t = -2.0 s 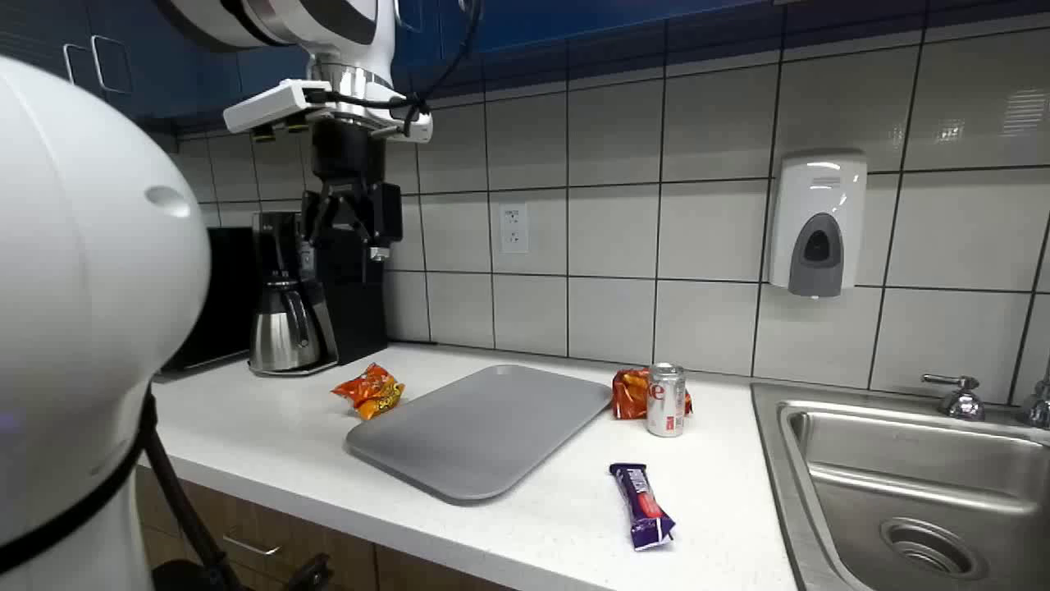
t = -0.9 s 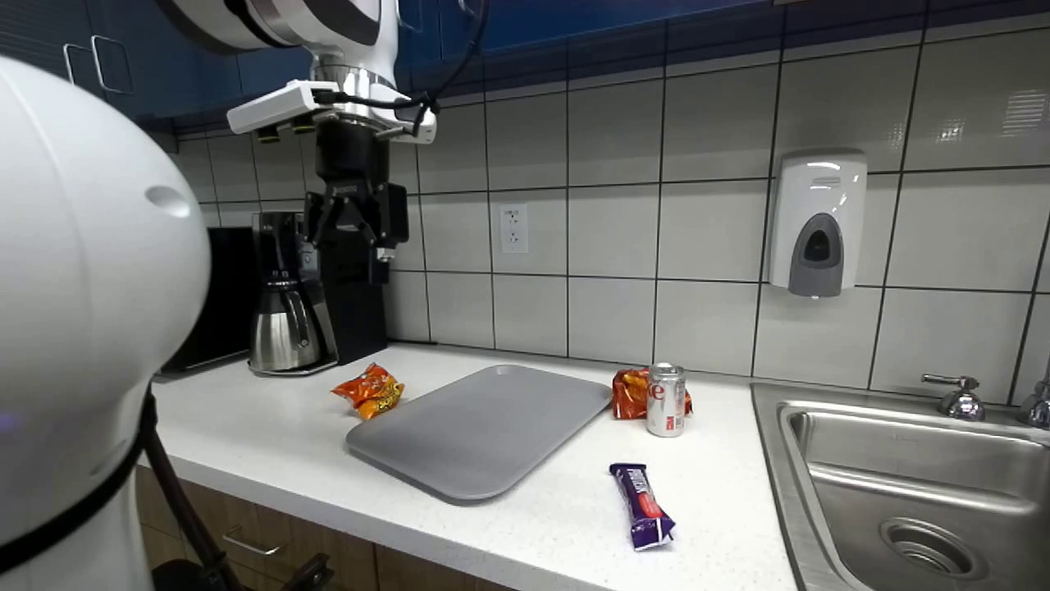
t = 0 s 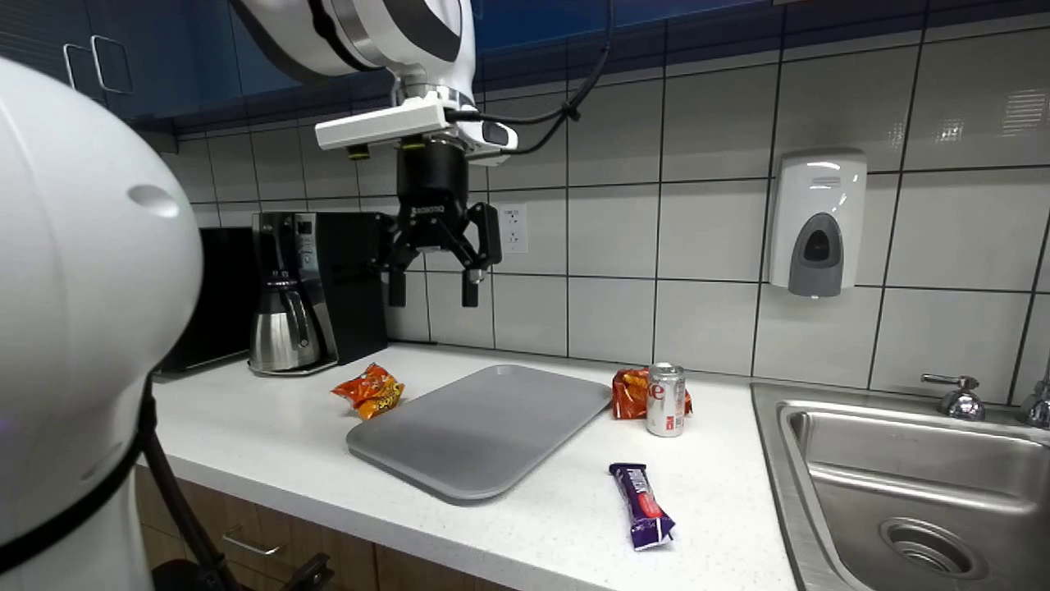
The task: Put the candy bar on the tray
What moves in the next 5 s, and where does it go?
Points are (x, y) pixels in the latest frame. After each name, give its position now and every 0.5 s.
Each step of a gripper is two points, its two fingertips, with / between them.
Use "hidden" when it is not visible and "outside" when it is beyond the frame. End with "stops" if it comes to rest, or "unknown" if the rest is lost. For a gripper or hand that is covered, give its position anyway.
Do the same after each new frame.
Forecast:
gripper: (470, 306)/(400, 307) (511, 335)/(440, 331) (542, 360)/(472, 355) (579, 380)/(510, 375) (615, 399)/(546, 394) (654, 413)/(581, 411) (668, 423)/(594, 421) (667, 426)/(592, 424) (665, 442)/(592, 442) (671, 471)/(598, 471) (674, 485)/(600, 485)

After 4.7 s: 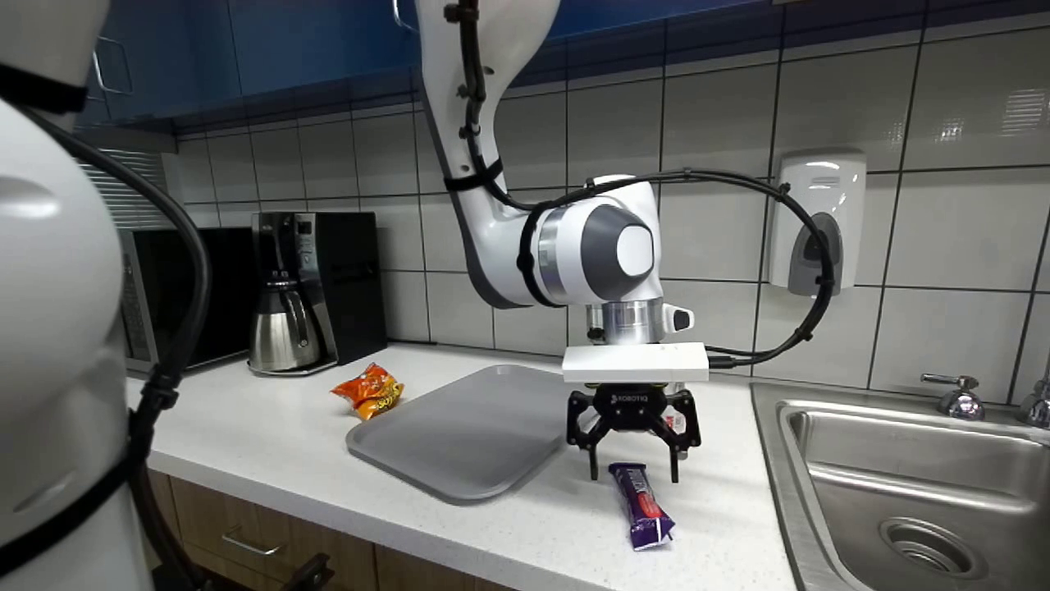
purple candy bar: (641, 504) (641, 504) (641, 504) (642, 504) (644, 487) (632, 455) (603, 433) (574, 426) (546, 421) (520, 418) (492, 422)
gripper: (671, 478)/(598, 478) (676, 488)/(602, 487) (675, 492)/(606, 491) (654, 501)/(628, 501) (658, 492)/(639, 492) (644, 453)/(627, 454) (612, 434)/(597, 435) (582, 425)/(568, 426) (554, 419)/(540, 420) (530, 415)/(516, 416) (502, 418)/(489, 418)

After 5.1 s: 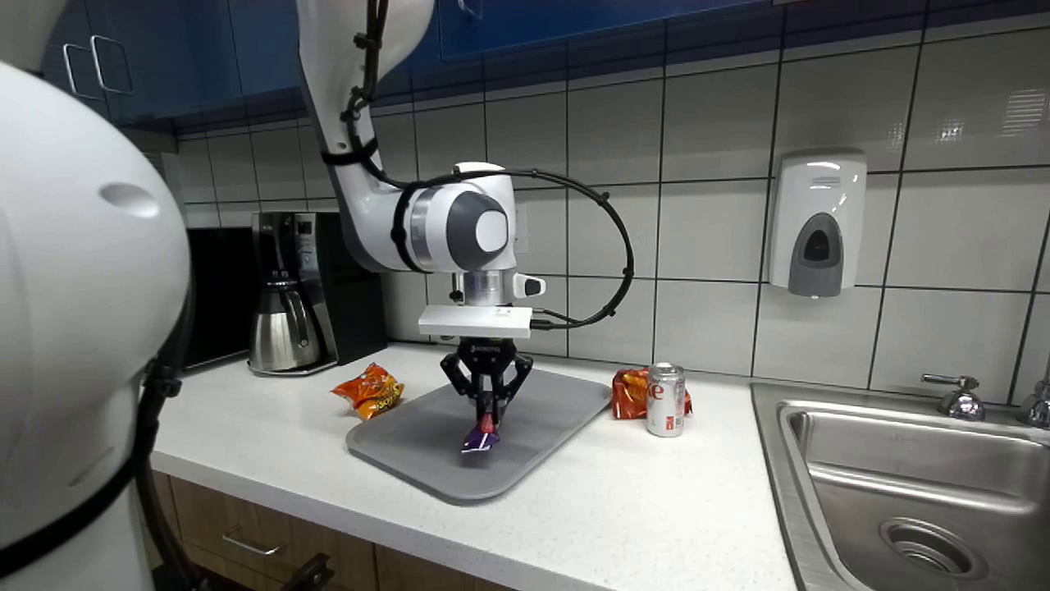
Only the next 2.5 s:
gripper: (496, 420)/(483, 420) (493, 431)/(480, 431) (507, 431)/(471, 429) (535, 413)/(476, 411) (559, 395)/(496, 393) (564, 386)/(495, 385)

